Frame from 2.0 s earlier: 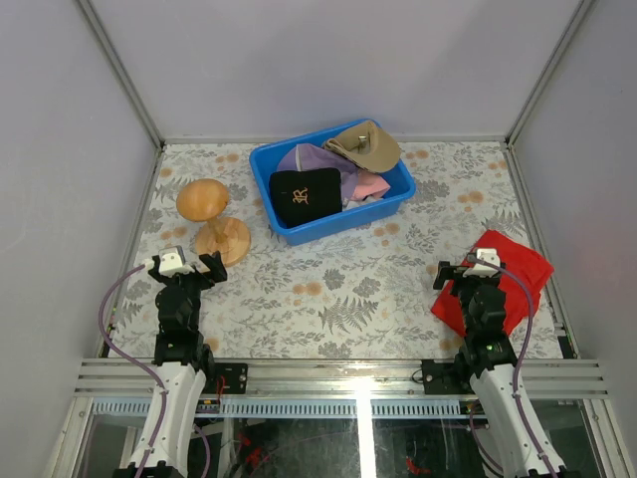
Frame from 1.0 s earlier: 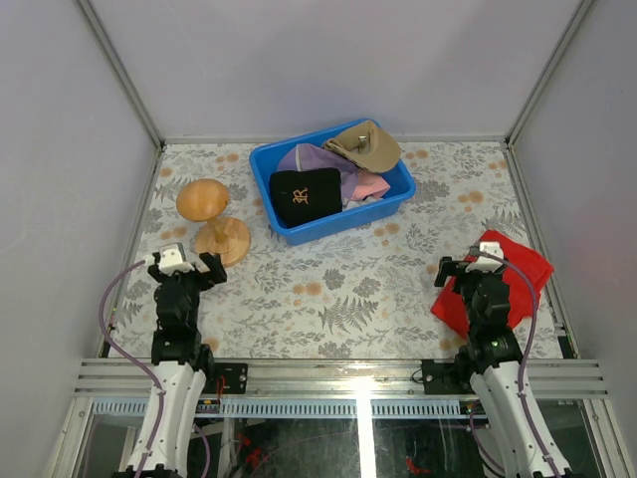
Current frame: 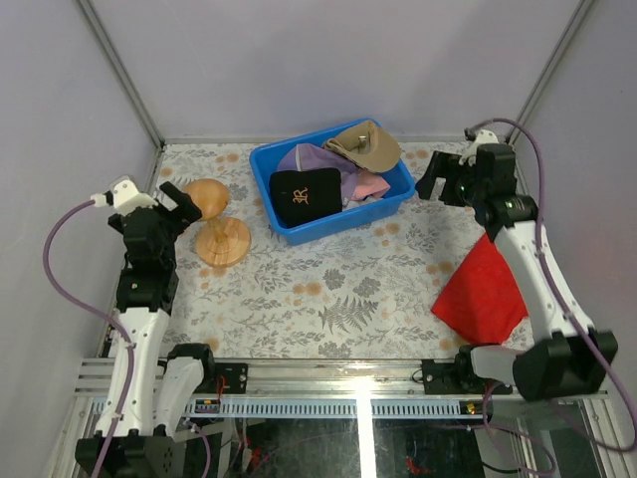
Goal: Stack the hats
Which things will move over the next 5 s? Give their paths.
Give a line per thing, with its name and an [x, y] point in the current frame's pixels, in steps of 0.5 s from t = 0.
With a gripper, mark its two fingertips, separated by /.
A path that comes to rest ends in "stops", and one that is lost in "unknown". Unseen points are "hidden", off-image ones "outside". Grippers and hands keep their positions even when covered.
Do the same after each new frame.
blue plastic bin: [332, 181] [331, 179] [328, 173] [329, 159] stops
wooden hat stand: [214, 222] [214, 222] [214, 222] [214, 222] [214, 222] [214, 222] [216, 222] [233, 221] [279, 226] [315, 229] [317, 229]
black cap: [305, 196] [303, 193] [299, 186] [301, 163] stops
purple cap: [318, 170] [317, 168] [314, 162] [323, 148] stops
pink cap: [366, 180] [365, 179] [362, 174] [361, 166] stops
robot's left gripper: [153, 216]/[187, 195] [195, 215]/[228, 197] [186, 225]/[220, 207] [186, 228]/[221, 210] [159, 204]/[192, 180] [151, 221]/[173, 195] [187, 239]/[200, 220] [200, 232]/[214, 214] [256, 245]/[271, 229] [295, 268]/[311, 252] [299, 287]/[317, 270]
robot's right gripper: [418, 186]/[450, 191] [399, 189]/[424, 194] [401, 180]/[404, 181] [394, 178]/[402, 182] [409, 161]/[427, 168] [418, 169]/[436, 176] [429, 172]/[449, 180] [431, 180]/[452, 187] [430, 184]/[451, 191] [419, 175]/[440, 182] [390, 169]/[404, 179]

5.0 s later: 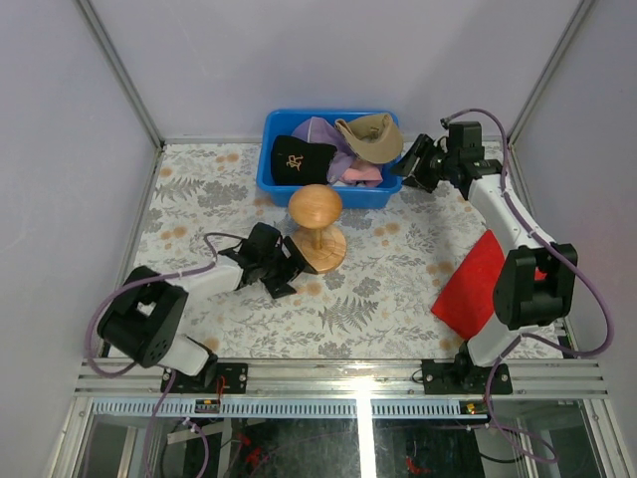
wooden hat stand: [317, 229] [317, 229] [317, 229] [317, 229] [324, 239] [337, 252] stops
tan cap: [371, 137] [371, 137] [371, 137] [368, 135] [365, 133] [365, 133] [365, 133] [365, 133] [364, 133] [363, 132] [359, 126]
robot's left gripper: [295, 290]/[315, 272] [267, 270]/[276, 263] [272, 244]/[273, 243] [284, 228]/[285, 228] [299, 238]/[300, 237] [304, 250]/[305, 249] [276, 204]/[293, 193] [273, 209]/[290, 196] [268, 203]/[286, 190] [265, 199]/[284, 185] [259, 199]/[277, 184]
robot's right gripper: [389, 172]/[402, 182] [385, 225]/[386, 226] [364, 236]/[364, 236] [351, 233]/[351, 233] [344, 235]/[344, 235] [355, 236]/[358, 238] [372, 143]/[380, 156] [366, 139]/[370, 156] [367, 142]/[371, 160] [366, 140]/[370, 159] [365, 141]/[366, 144]

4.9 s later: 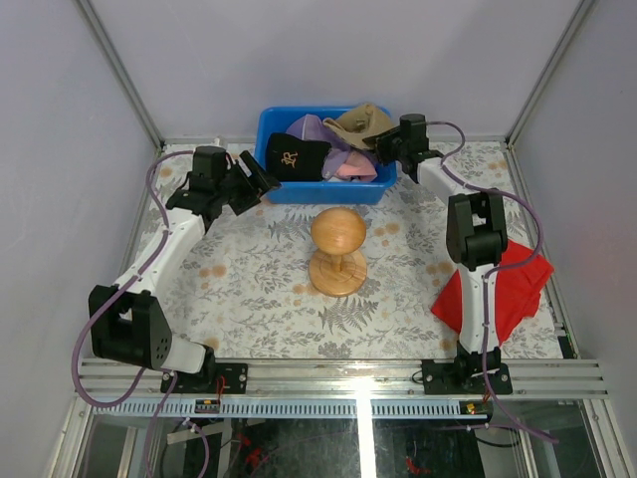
tan cap: [360, 126] [362, 116] [371, 111] [346, 145] [330, 146] [329, 142] [323, 141] [315, 130] [313, 123] [311, 116] [309, 116]
robot's left gripper: [260, 199]/[278, 184] [258, 180]/[274, 165] [284, 138]/[295, 117] [308, 142]/[316, 111] [315, 157]/[324, 126] [316, 163]/[325, 134] [320, 151]/[320, 150] [311, 130]/[311, 129] [306, 115]/[306, 114] [305, 125]/[305, 125] [300, 137]/[300, 134]
robot's right gripper: [365, 141]/[367, 148] [365, 139]/[365, 139] [387, 120]/[387, 120] [369, 160]/[369, 160] [358, 170]/[358, 170] [351, 174]/[351, 174] [350, 191]/[369, 175] [361, 184]/[385, 182] [361, 174]/[358, 188] [353, 154]/[345, 170] [344, 153]/[344, 153]

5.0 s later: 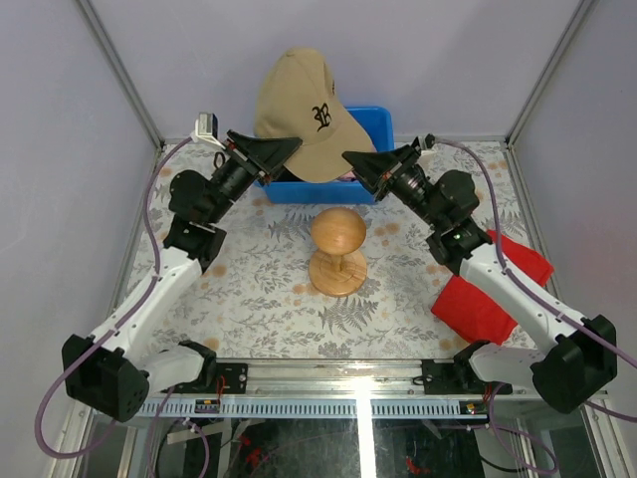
tan cap: [309, 116] [307, 159] [319, 220] [347, 241] [351, 251] [349, 253] [339, 253] stops
robot's left gripper: [298, 140]/[298, 135] [210, 169]/[218, 146] [224, 216]/[236, 191] [234, 232]/[246, 208] [238, 233]/[250, 209] [240, 219]/[253, 195] [243, 194]/[256, 171] [260, 159]/[274, 142] [243, 148]/[252, 138] [237, 157]/[244, 149] [239, 162]/[246, 154]
robot's right gripper: [345, 153]/[345, 153] [346, 180]/[346, 180] [358, 233]/[358, 233] [382, 259]/[382, 259] [388, 270]/[391, 281] [400, 259]/[414, 274] [412, 237]/[431, 248] [376, 149]/[390, 158] [336, 154]/[350, 161] [316, 154]/[330, 159] [314, 161]/[324, 165]

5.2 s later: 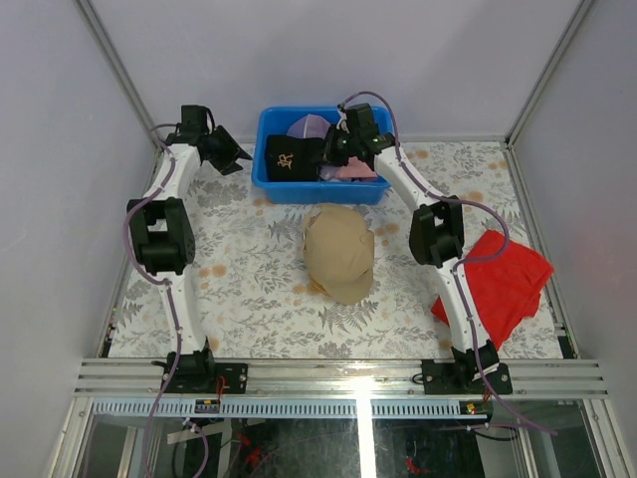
black cap: [295, 159] [301, 133] [336, 107] [360, 111] [375, 123] [371, 137] [358, 175] [348, 204] [346, 225] [346, 244] [344, 252]
robot's left gripper: [238, 167]/[245, 158] [237, 176]/[245, 167] [275, 209]/[286, 199] [299, 214]/[312, 206] [303, 220]/[314, 215] [306, 230]/[307, 229] [299, 245]/[301, 244] [303, 244]/[304, 244] [304, 246]/[305, 245] [300, 247]/[301, 246] [297, 249]/[297, 249]
robot's right gripper: [312, 163]/[312, 163] [321, 142]/[321, 142] [369, 105]/[369, 105] [411, 128]/[411, 128] [415, 134]/[415, 134] [414, 149]/[414, 149] [405, 180]/[405, 180] [397, 211]/[397, 211] [388, 241]/[388, 241] [392, 256]/[392, 256] [390, 267]/[390, 270]

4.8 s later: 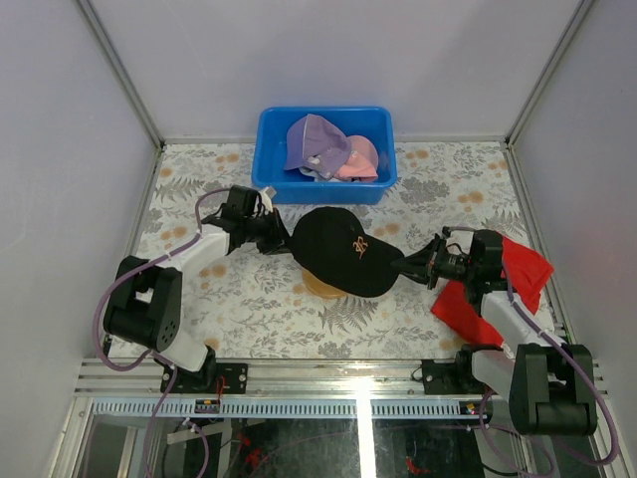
robot's right gripper: [390, 266]/[390, 266] [390, 264]/[394, 280] [391, 266]/[398, 285] [393, 258]/[396, 275] [394, 262]/[394, 264] [396, 252]/[401, 266] [399, 260]/[399, 261] [400, 259]/[400, 259] [399, 248]/[404, 259] [394, 246]/[400, 265] [378, 253]/[378, 255]

